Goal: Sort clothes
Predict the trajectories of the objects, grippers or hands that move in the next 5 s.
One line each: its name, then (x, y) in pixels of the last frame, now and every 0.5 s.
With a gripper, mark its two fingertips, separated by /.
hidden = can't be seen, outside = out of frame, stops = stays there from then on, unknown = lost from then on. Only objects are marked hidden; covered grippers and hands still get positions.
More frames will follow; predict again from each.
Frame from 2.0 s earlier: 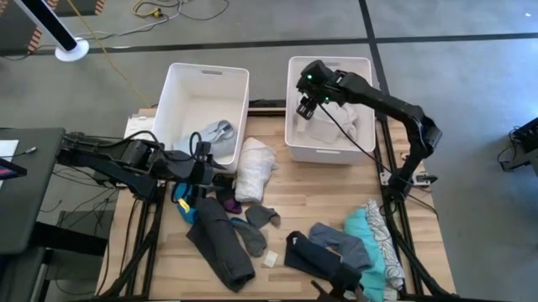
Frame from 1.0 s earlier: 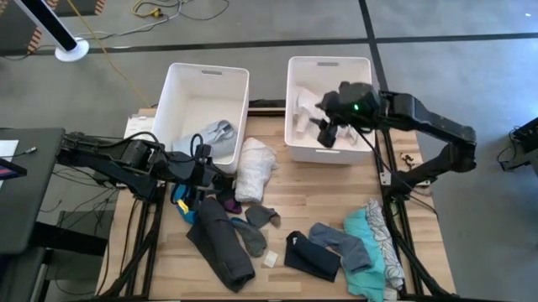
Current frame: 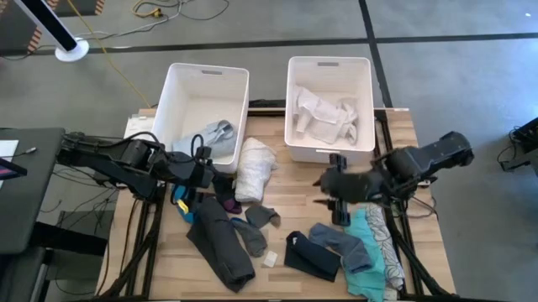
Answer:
small gray sock with blue trim: (262, 216) (262, 216) (262, 216) (262, 216) (261, 216) (262, 213) (263, 210) (259, 203) (254, 198) (250, 200) (254, 202)
robot's left gripper: (224, 177)/(219, 194) (226, 191)/(221, 206) (226, 201)/(220, 216) (225, 205)/(218, 220) (225, 205)/(218, 220) (225, 205)/(218, 220) (225, 205)/(218, 220) (238, 204)/(231, 220) (245, 193)/(242, 212) (249, 188)/(246, 202) (252, 199)/(252, 199)
robot's right gripper: (313, 203)/(313, 186) (300, 236)/(299, 220) (286, 233)/(286, 219) (273, 221)/(274, 208) (272, 222)/(274, 210) (273, 215)/(273, 214) (271, 210)/(271, 210) (267, 201)/(267, 201) (260, 193)/(260, 193) stops

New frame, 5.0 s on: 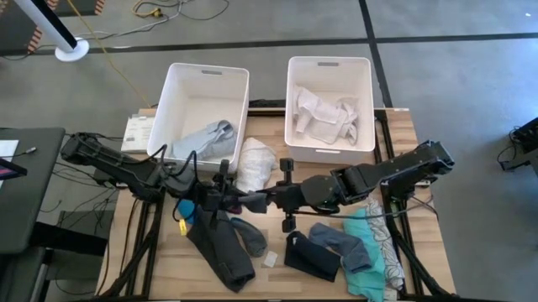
small gray sock with blue trim: (254, 202) (255, 196) (246, 154) (215, 118) (210, 112) (204, 117) stops
robot's left gripper: (252, 199)/(252, 199) (253, 192)/(253, 194) (228, 138)/(229, 139) (211, 119)/(211, 119) (204, 108)/(204, 108) (198, 107)/(200, 111) (198, 107)/(202, 113) (199, 114)/(202, 121) (198, 146)/(196, 155) (195, 177)/(191, 185) (200, 190)/(195, 197)
robot's right gripper: (257, 194)/(257, 193) (257, 185)/(257, 184) (267, 168)/(267, 167) (269, 165)/(270, 159) (274, 171)/(276, 160) (280, 182)/(281, 171) (283, 184)/(284, 173) (283, 184)/(284, 173) (283, 187)/(284, 176) (282, 188)/(284, 177) (286, 221)/(285, 210)

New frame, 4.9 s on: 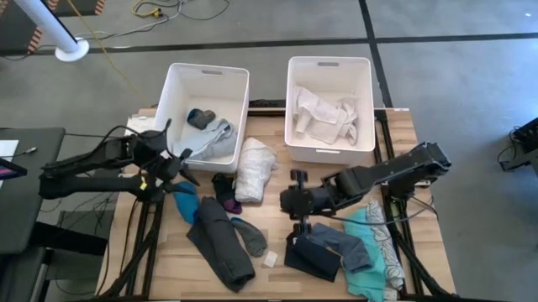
navy garment: (311, 257) (311, 257) (311, 257) (310, 253) (308, 247) (303, 237) (290, 231) (283, 231) (271, 231) (256, 229) (241, 228)
robot's left gripper: (199, 187)/(194, 194) (207, 201)/(202, 208) (220, 222)/(214, 229) (225, 234)/(219, 240) (227, 233)/(221, 239) (232, 228)/(227, 235) (238, 226)/(233, 233) (245, 217)/(242, 224) (249, 210)/(243, 228) (245, 217)/(238, 237) (243, 220)/(238, 234)
robot's right gripper: (281, 212)/(280, 201) (301, 237)/(301, 227) (310, 265)/(312, 250) (315, 260)/(319, 245) (313, 246)/(316, 238) (309, 232)/(309, 230) (291, 227)/(292, 225) (285, 226)/(285, 224) (270, 221)/(271, 218) (245, 212)/(245, 209) (238, 208)/(238, 204)

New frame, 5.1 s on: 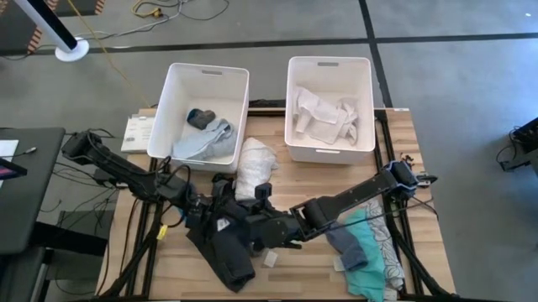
navy garment: (240, 228) (241, 222) (243, 216) (240, 208) (238, 200) (231, 187) (210, 155) (193, 127) (196, 120) (203, 121) (206, 122)
robot's left gripper: (243, 222)/(240, 231) (243, 222)/(242, 227) (246, 220)/(245, 225) (248, 216)/(247, 220) (247, 209)/(246, 214) (238, 194)/(237, 198) (210, 159)/(212, 164) (190, 125)/(194, 129) (200, 117)/(203, 121) (212, 106)/(213, 110) (216, 115)/(216, 121)
robot's right gripper: (238, 209)/(239, 205) (242, 210)/(243, 203) (249, 214)/(251, 201) (261, 220)/(263, 209) (281, 220)/(284, 207) (293, 220)/(296, 208) stops

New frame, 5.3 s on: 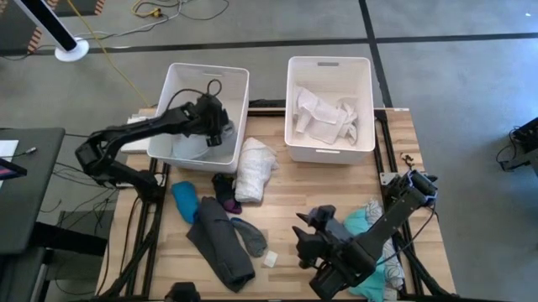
robot's left gripper: (218, 116)/(220, 125) (214, 112)/(216, 122) (217, 124)/(218, 134) (218, 123)/(220, 136) (221, 102)/(227, 116) (231, 116)/(232, 132) (244, 168)/(236, 184) (251, 186)/(239, 195) (253, 187)/(240, 192) (253, 186)/(240, 192) (249, 191)/(248, 191)
robot's right gripper: (293, 226)/(297, 213) (294, 228)/(298, 215) (294, 228)/(298, 215) (294, 228)/(298, 215) (294, 228)/(298, 215) (294, 227)/(298, 214) (293, 227)/(298, 214) (296, 232)/(300, 219) (300, 233)/(305, 220) stops

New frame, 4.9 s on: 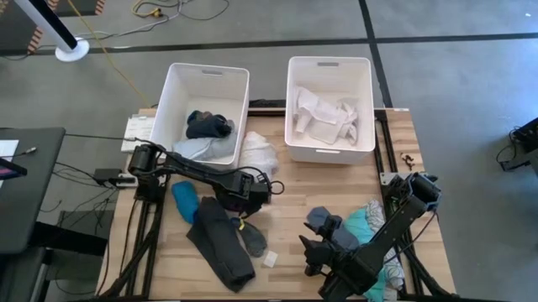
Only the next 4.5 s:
bundled white garment: (256, 164) (256, 169) (259, 176) (256, 182) (253, 186) (251, 189) (248, 193) (242, 196) (237, 197) (241, 194)
robot's left gripper: (249, 190)/(248, 191) (252, 189)/(250, 190) (253, 179)/(252, 180) (245, 183)/(244, 185) (247, 190)/(246, 191) (248, 195)/(248, 196) (244, 191)/(243, 193) (241, 202)/(240, 203) (240, 205)/(238, 208) (229, 182)/(227, 191)
robot's right gripper: (299, 235)/(304, 223) (298, 236)/(303, 223) (295, 230)/(301, 217) (282, 216)/(291, 202) (270, 211)/(278, 196) (252, 208)/(259, 192) (245, 206)/(253, 190) (238, 203)/(246, 187) (235, 197)/(235, 196) (241, 198)/(242, 197)

